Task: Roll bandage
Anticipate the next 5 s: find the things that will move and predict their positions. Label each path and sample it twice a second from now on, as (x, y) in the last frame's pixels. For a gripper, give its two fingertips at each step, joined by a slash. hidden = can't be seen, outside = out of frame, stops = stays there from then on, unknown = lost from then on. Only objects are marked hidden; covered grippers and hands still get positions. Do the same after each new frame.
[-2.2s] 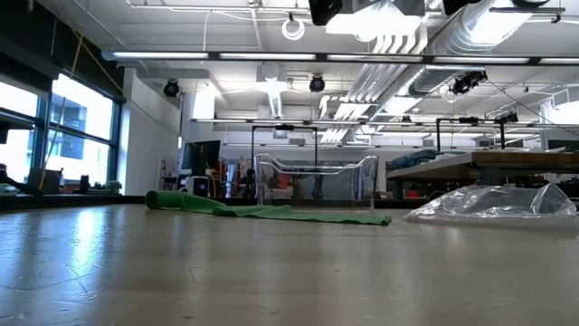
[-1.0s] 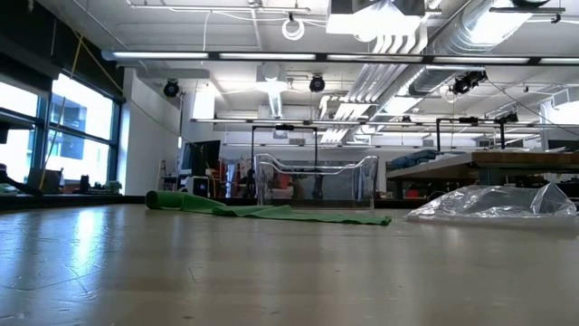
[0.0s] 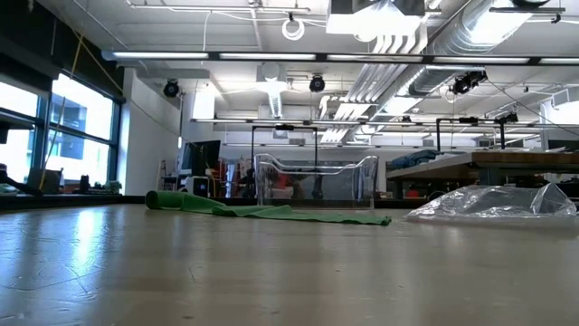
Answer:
dark green bandage roll: hidden hidden hidden hidden (264, 5) (224, 70) (203, 114) (162, 179) (146, 200) (146, 203) (158, 203)
robot's left gripper: outside outside outside outside outside (204, 67)/(204, 66) (198, 87)/(199, 87) (148, 179)/(148, 179) (130, 202)/(130, 204) (131, 199)/(126, 212) (157, 184)/(142, 209)
robot's right gripper: outside outside outside outside outside (232, 6)/(233, 25) (243, 44)/(239, 51) (254, 99)/(254, 106) (253, 99)/(254, 107) (256, 100)/(255, 109) (248, 97)/(248, 107)

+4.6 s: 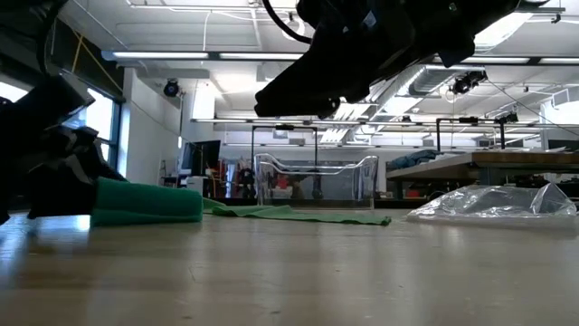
dark green bandage roll: (147, 203) (161, 203) (159, 205) (157, 207) (161, 189) (165, 171) (165, 202) stops
robot's left gripper: (135, 195)/(127, 211) (160, 182)/(144, 209) (167, 179)/(144, 214) (151, 182)/(127, 218) (110, 182)/(81, 212) (107, 168)/(94, 176) (131, 151)/(126, 151) (138, 177)/(144, 178) (142, 167)/(142, 165) (121, 179)/(122, 177) (112, 175)/(110, 174)
robot's right gripper: (257, 102)/(256, 111) (240, 105)/(242, 114) (172, 149)/(178, 153) (155, 205)/(161, 203) (153, 211)/(159, 208) (158, 147)/(163, 149) (181, 171)/(184, 170) (218, 166)/(218, 162) (186, 149)/(185, 149) (178, 174)/(177, 172) (174, 158)/(172, 158)

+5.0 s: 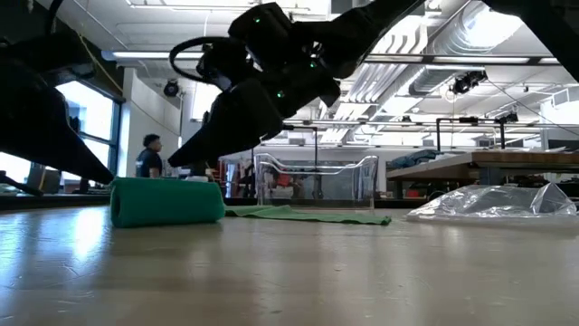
dark green bandage roll: (166, 202) (169, 202) (171, 202) (175, 201) (181, 199) (183, 203) (185, 206) (183, 205) (182, 203) (183, 200) (177, 174)
robot's left gripper: (112, 175)/(110, 174) (105, 182)/(92, 189) (131, 188)/(124, 201) (140, 205)/(138, 214) (137, 213)/(137, 213) (137, 212)/(137, 213) (139, 210)/(139, 211) (138, 211)/(138, 212) (135, 215)/(135, 216) (134, 216)/(134, 217) (130, 220)/(130, 221)
robot's right gripper: (174, 158)/(172, 158) (167, 153)/(166, 152) (167, 153)/(166, 153) (171, 158)/(170, 157) (179, 154)/(176, 155) (184, 164)/(179, 163) (183, 187)/(177, 187) (177, 190)/(171, 189) (173, 165)/(169, 162) (175, 190)/(175, 189) (166, 101)/(166, 101)

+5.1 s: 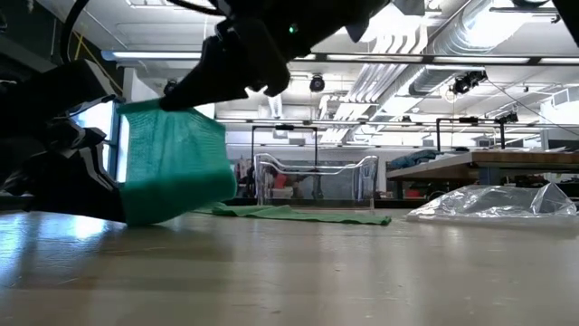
dark green bandage roll: (176, 172) (181, 181) (186, 188) (193, 196) (197, 204) (200, 205) (203, 206) stops
robot's left gripper: (130, 220)/(130, 220) (143, 214)/(143, 214) (145, 214)/(145, 214) (152, 210)/(152, 210) (152, 215)/(152, 215) (151, 216)/(151, 216) (152, 215)/(151, 215) (136, 204)/(130, 210) (138, 165)/(133, 163) (157, 142)/(156, 138) (200, 96)/(200, 89)
robot's right gripper: (167, 102)/(167, 102) (158, 146)/(158, 146) (164, 142)/(164, 142) (176, 170)/(176, 170) (185, 191)/(186, 187) (195, 164)/(196, 163) (195, 181)/(189, 184) (192, 195)/(189, 194) (243, 141)/(237, 144) (429, 195)/(418, 191) (448, 233)/(449, 232)

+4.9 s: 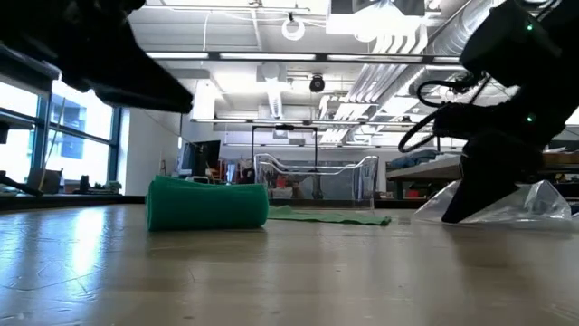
clear plastic zip bag: (494, 205) (493, 195) (461, 94) (451, 75) (446, 77) (429, 104) (433, 118) (436, 132) (434, 131) (428, 122) (428, 123)
light green bandage strip: (259, 211) (270, 213) stops
robot's left gripper: (193, 103)/(193, 97) (228, 45)/(228, 42) outside outside/(375, 6) outside/(386, 5) (378, 27)/(378, 27) (377, 58)/(377, 58) (385, 51)/(385, 51) (363, 45)/(370, 36) (363, 11)/(373, 0) (374, 7)/(375, 6)
robot's right gripper: (449, 231)/(450, 229) (445, 204)/(444, 204) (451, 26)/(451, 26) (433, 7)/(433, 7) (429, 3)/(429, 3) (413, 10)/(403, 24) outside/(402, 16) (404, 53)/(395, 59) (400, 47)/(400, 47) (403, 37)/(403, 37) (404, 39)/(404, 39)

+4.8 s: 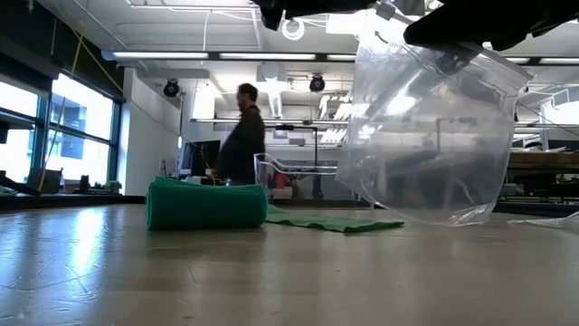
clear plastic zip bag: (429, 123) (428, 122) (427, 121) (426, 122) (425, 123) (424, 123) (427, 124) (423, 124) (419, 123) stops
robot's left gripper: (371, 0)/outside (375, 24)/(376, 24) (370, 27)/(376, 23) (372, 21)/(374, 20) (369, 13)/(373, 9) (370, 14)/(370, 14) (367, 24)/(367, 24) (366, 23)/(366, 23) (354, 25)/(354, 25) stops
robot's right gripper: (403, 37)/(403, 37) (403, 37)/(403, 37) (404, 36)/(404, 36) (404, 37)/(404, 37) (405, 38)/(405, 38) (405, 38)/(405, 38) (395, 8)/(382, 23) (371, 27)/(370, 29) (393, 46)/(391, 47) (435, 70)/(433, 71) (487, 91)/(483, 93)

